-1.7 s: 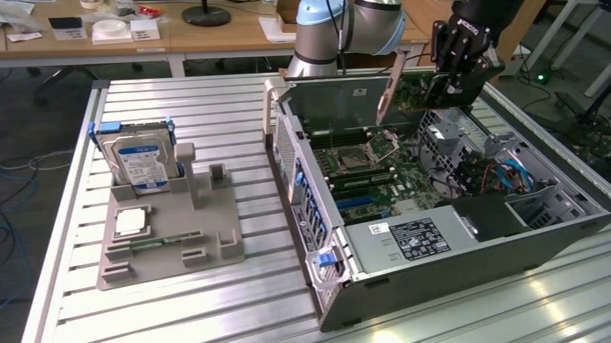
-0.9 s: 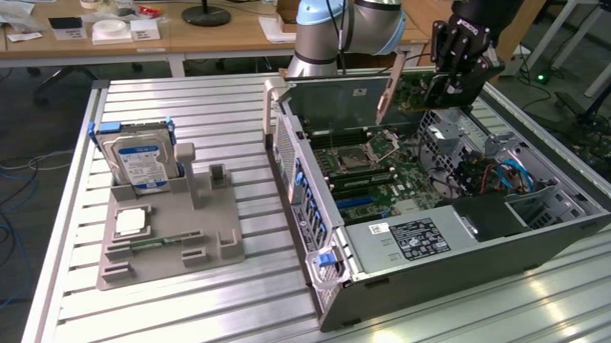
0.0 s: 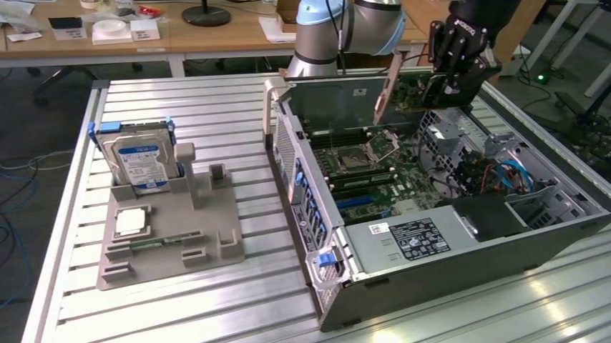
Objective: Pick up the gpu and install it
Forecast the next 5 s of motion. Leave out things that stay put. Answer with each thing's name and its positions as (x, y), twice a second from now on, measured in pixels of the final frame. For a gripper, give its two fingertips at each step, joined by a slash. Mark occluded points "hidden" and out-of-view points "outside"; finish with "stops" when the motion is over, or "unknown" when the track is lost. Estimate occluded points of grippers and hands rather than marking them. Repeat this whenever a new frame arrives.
graphics card: (430, 90) (425, 92) (421, 96) (418, 99) (414, 102) (410, 104) (405, 106) (400, 108) (397, 110) (395, 113) (393, 116)
black two-finger gripper: (447, 105)/(443, 99) (442, 106)/(438, 101) (438, 110)/(434, 104) (434, 113)/(430, 108) (431, 116)/(427, 110) (426, 117)/(423, 112) (421, 119)/(418, 113) (416, 120)/(413, 115) (413, 122)/(410, 117) (411, 125)/(408, 120) (408, 128)/(406, 122)

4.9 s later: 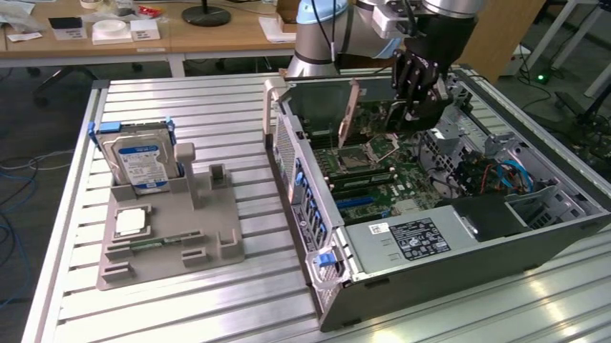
graphics card: (393, 115) (392, 118) (392, 124) (391, 127) (389, 129) (388, 132) (387, 136) (385, 140) (382, 144) (380, 149) (378, 152)
black two-finger gripper: (409, 128)/(406, 122) (408, 131)/(405, 125) (408, 135)/(406, 130) (408, 138)/(405, 132) (406, 141)/(404, 135) (405, 144)/(402, 138) (404, 147)/(401, 141) (401, 151)/(398, 145) (398, 155)/(395, 149) (395, 158)/(392, 153) (393, 161)/(390, 155)

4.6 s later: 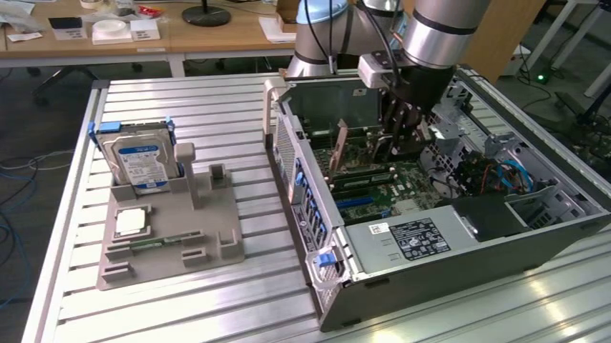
graphics card: (379, 150) (377, 152) (376, 155) (374, 157) (372, 160) (370, 162) (369, 163) (367, 164) (365, 166) (363, 169) (361, 172)
black two-finger gripper: (394, 159)/(391, 153) (393, 162)/(390, 156) (391, 164)/(388, 159) (390, 167)/(387, 161) (388, 170)/(385, 164) (386, 172)/(384, 166) (386, 173)/(383, 168) (384, 175)/(381, 169) (382, 177)/(379, 172) (381, 180)/(378, 174) (379, 182)/(376, 177)

